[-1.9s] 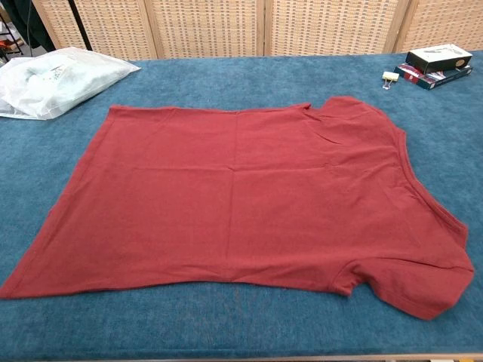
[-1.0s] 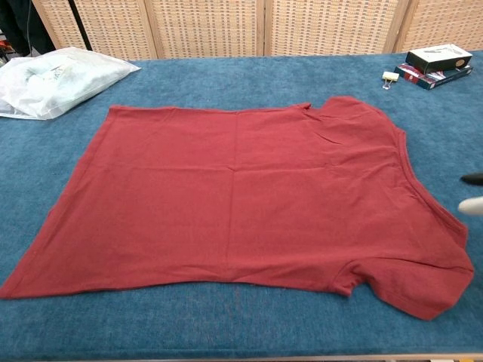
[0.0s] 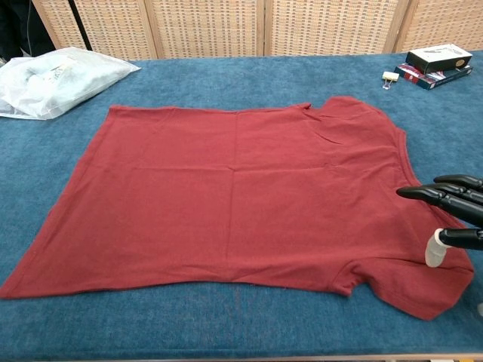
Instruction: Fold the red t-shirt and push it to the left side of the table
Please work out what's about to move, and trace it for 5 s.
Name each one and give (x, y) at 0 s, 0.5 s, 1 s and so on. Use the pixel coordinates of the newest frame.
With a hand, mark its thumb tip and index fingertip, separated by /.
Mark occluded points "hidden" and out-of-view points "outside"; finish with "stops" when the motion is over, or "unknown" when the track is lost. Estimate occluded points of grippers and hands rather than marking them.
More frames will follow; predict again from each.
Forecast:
left robot hand: outside outside outside outside (0, 292)/(28, 222) (3, 299)/(52, 230) (16, 294)/(67, 230) (30, 279)/(69, 231) (35, 270)/(46, 254) (29, 273)/(32, 265) (11, 288)/(13, 280)
right robot hand: (478, 307)/(432, 265) (453, 285)/(430, 281) (438, 278)/(426, 288) (437, 278)/(425, 289) (440, 276)/(427, 288) (441, 273)/(428, 285) (442, 270)/(429, 282) (442, 268)/(429, 280) (443, 267)/(430, 278) (442, 267)/(430, 279) (454, 286)/(441, 299)

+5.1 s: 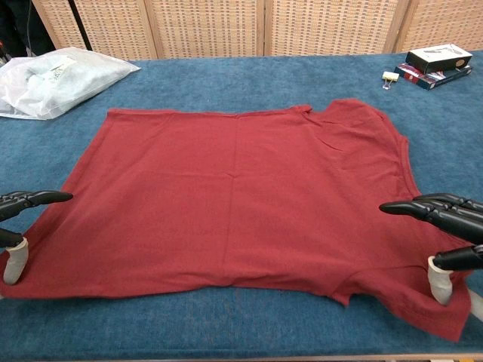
red t-shirt: (244, 208) (241, 246) (240, 271) (240, 279) (242, 265) (248, 238) (252, 215) (253, 205) (254, 198) stops
left robot hand: (8, 291)/(9, 284) (0, 343)/(0, 336) (0, 360)/(0, 360) (0, 353)/(0, 351) (4, 307)/(4, 299) (24, 217)/(27, 211) (52, 163)/(53, 157) (68, 147)/(68, 141) (81, 142)/(81, 137) (88, 143)/(93, 137) (94, 140)/(115, 92)
right robot hand: (457, 291)/(445, 304) (481, 360)/(481, 360) (481, 360)/(481, 360) (481, 355)/(481, 357) (478, 311)/(476, 319) (452, 208)/(442, 216) (422, 148)/(411, 154) (402, 128)/(393, 134) (392, 120)/(383, 124) (392, 121)/(383, 125) (392, 124)/(383, 129)

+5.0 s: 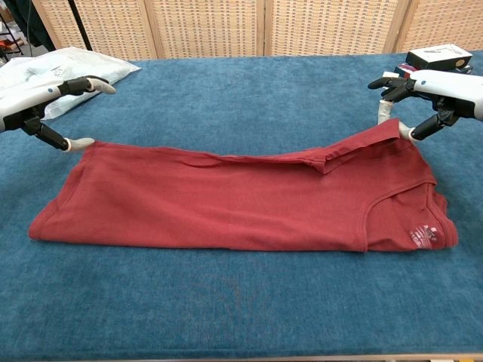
red t-shirt: (254, 195) (254, 194) (254, 194) (254, 194) (254, 194) (254, 194) (254, 194) (254, 194) (254, 194) (254, 194) (232, 189)
left robot hand: (94, 140)/(115, 92) (78, 119)/(99, 64) (68, 114)/(91, 59) (65, 117)/(87, 60) (62, 125)/(85, 74) (79, 145)/(98, 115) (97, 158)/(111, 137) (101, 160)/(110, 144) (102, 160)/(105, 147) (104, 160)/(103, 150) (82, 149)/(82, 141)
right robot hand: (392, 124)/(383, 129) (394, 138)/(381, 121) (406, 155)/(384, 101) (435, 139)/(410, 68) outside outside outside outside outside outside outside

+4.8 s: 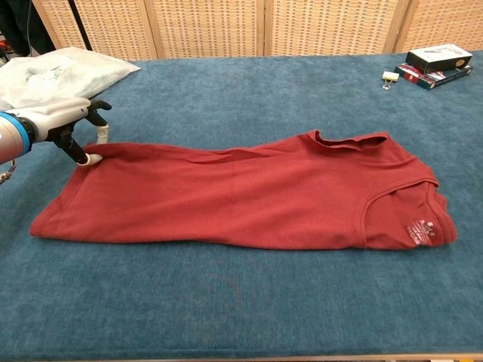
red t-shirt: (254, 194) (200, 181) (115, 164) (58, 155) (37, 153) (44, 154) (64, 152) (87, 147) (98, 147) (108, 154) (114, 158)
left robot hand: (103, 158)/(101, 149) (52, 136)/(52, 128) outside outside outside outside outside (86, 78)/(89, 70) (134, 91)/(138, 83) (157, 111)/(160, 103) (172, 130)/(192, 88)

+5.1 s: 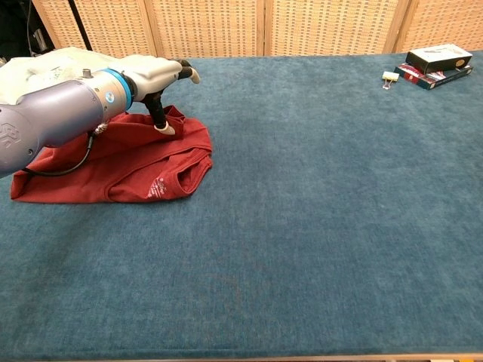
left robot hand: (174, 134)/(198, 83) (163, 96)/(188, 32) (106, 70)/(122, 3) (56, 101)/(78, 48) (67, 135)/(93, 98) (81, 141)/(105, 118) (87, 133)/(104, 121) (96, 118)/(106, 108) (115, 112)/(125, 102) (135, 139)/(158, 124) (142, 159)/(196, 118)

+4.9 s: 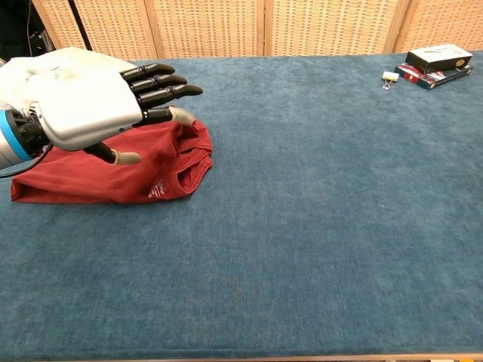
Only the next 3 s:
left robot hand: (140, 158)/(194, 123) (149, 163)/(203, 98) (117, 155)/(155, 78) (54, 179)/(93, 111) (42, 185)/(77, 122) (38, 176)/(69, 105) (15, 133)/(30, 55)

